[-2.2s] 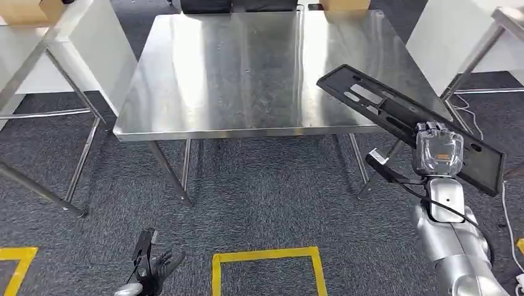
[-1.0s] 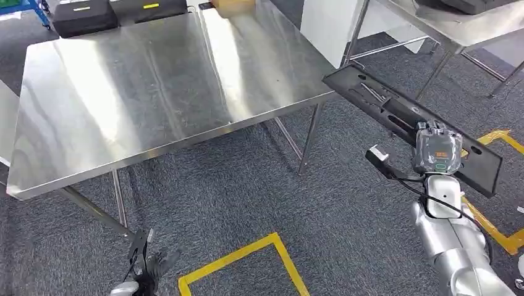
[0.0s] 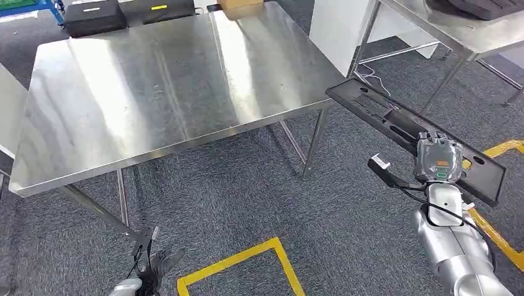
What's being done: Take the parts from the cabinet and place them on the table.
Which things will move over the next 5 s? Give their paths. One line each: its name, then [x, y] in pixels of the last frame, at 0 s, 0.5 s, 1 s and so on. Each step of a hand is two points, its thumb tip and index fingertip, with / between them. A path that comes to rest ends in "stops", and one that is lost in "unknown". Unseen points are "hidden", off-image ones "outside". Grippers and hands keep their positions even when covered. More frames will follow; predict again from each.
black plastic license plate holder: [417, 141] [419, 143] [418, 142] [415, 141] [416, 146] [418, 151] [421, 153] [422, 151] [412, 132] [379, 115] [347, 102]
left robot hand: [183, 251]/[163, 253] [183, 249]/[166, 249] [182, 248]/[167, 247] [182, 246]/[167, 246] [185, 246]/[170, 244] [187, 246]/[173, 243] [187, 244]/[173, 243] [191, 245]/[176, 244] [189, 243]/[173, 243] stops
right robot hand: [416, 146]/[423, 133] [418, 148]/[425, 135] [416, 148]/[423, 135] [413, 147]/[420, 134] [414, 152]/[421, 139] [416, 156]/[423, 143] [419, 158]/[425, 145] [420, 156]/[426, 142] [411, 137]/[417, 123] [378, 120]/[384, 107] [347, 107]/[352, 94]

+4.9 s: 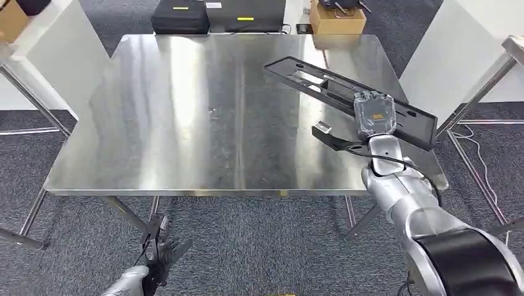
black plastic license plate holder: [352, 101] [324, 103] [307, 132] [300, 141] [303, 148] [304, 149] [305, 150] [296, 146] [308, 135] [313, 116] [321, 100]
left robot hand: [191, 241]/[173, 241] [196, 242]/[181, 241] [191, 244]/[174, 244] [188, 250]/[171, 253] [186, 255]/[170, 256] [180, 254]/[166, 258] [168, 252]/[161, 267] [151, 267]/[161, 280] [147, 267]/[159, 278] [157, 262]/[170, 276] [158, 255]/[171, 265]
right robot hand: [352, 106]/[357, 93] [327, 108]/[332, 95] [296, 125]/[314, 79] [294, 113]/[316, 72] [297, 110]/[321, 71] [302, 104]/[327, 63] [296, 118]/[322, 70] [311, 181]/[341, 126] [317, 197]/[348, 141] [346, 221]/[383, 164] [346, 222]/[382, 168]

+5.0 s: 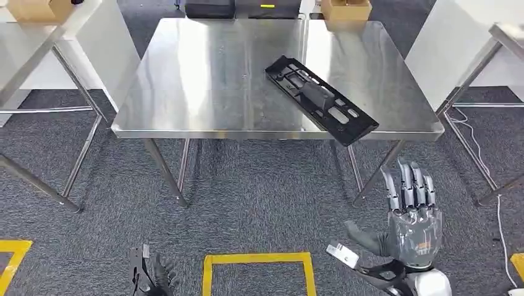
black plastic license plate holder: [321, 100] [319, 82] [322, 66] [324, 50] [327, 36] [321, 29] [319, 21] [325, 12] [352, 10] [406, 16] [466, 31]
left robot hand: [158, 255]/[171, 265] [160, 251]/[173, 262] [163, 250]/[175, 261] [167, 248]/[178, 261] [170, 247]/[181, 260] [176, 250]/[186, 261] [176, 251]/[188, 261] [178, 254]/[190, 262] stops
right robot hand: [346, 222]/[382, 168] [358, 227]/[398, 170] [374, 232]/[418, 181] [389, 236]/[437, 192] [405, 240]/[453, 206] outside outside outside outside outside outside

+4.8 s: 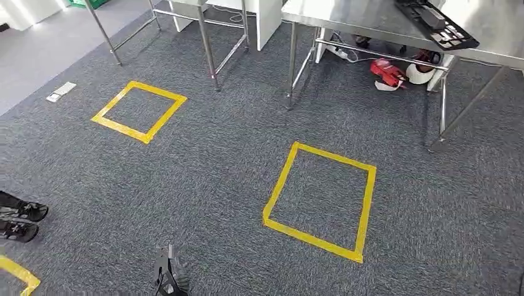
black plastic license plate holder: [436, 20] [512, 47] hidden hidden hidden hidden hidden hidden hidden hidden hidden
left robot hand: [177, 258]/[187, 267] [179, 251]/[190, 260] [181, 249]/[194, 259] [187, 243]/[195, 255] [183, 246]/[193, 261] [199, 244]/[209, 262] [201, 249]/[212, 265] [199, 251]/[211, 266] [197, 252]/[211, 268] stops

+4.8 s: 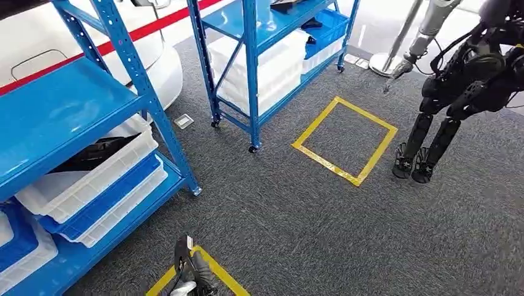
left robot hand: [196, 252]/[210, 271] [196, 252]/[209, 271] [198, 252]/[210, 270] [201, 252]/[210, 270] [205, 251]/[210, 271] [208, 250]/[210, 271] [211, 250]/[211, 271] [215, 250]/[211, 271] [199, 249]/[206, 271] [196, 250]/[203, 274] [202, 262]/[201, 283]

